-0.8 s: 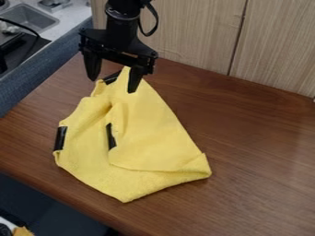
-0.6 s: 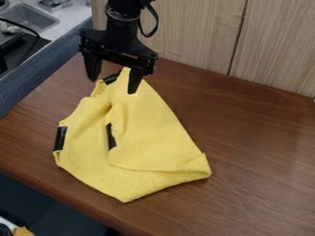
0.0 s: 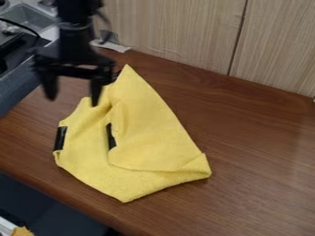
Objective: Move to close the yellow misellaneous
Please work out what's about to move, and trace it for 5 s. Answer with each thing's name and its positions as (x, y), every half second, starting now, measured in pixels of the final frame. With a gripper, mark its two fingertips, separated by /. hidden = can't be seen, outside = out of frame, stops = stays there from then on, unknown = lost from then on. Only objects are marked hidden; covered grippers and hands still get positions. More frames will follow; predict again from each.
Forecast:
yellow cloth: (129, 142) (129, 142) (129, 142) (127, 142) (116, 142) (110, 142) (118, 137) (125, 135) (129, 135) (133, 136) (129, 136)
black robot gripper: (51, 100)/(94, 106) (22, 133)/(63, 136) (30, 143)/(68, 146) (37, 150)/(69, 153) (38, 149)/(57, 151) (45, 141)/(53, 142) (78, 102)/(85, 104) (104, 95)/(112, 97) (126, 109)/(135, 111) (141, 118)/(154, 121) (124, 108)/(157, 116)

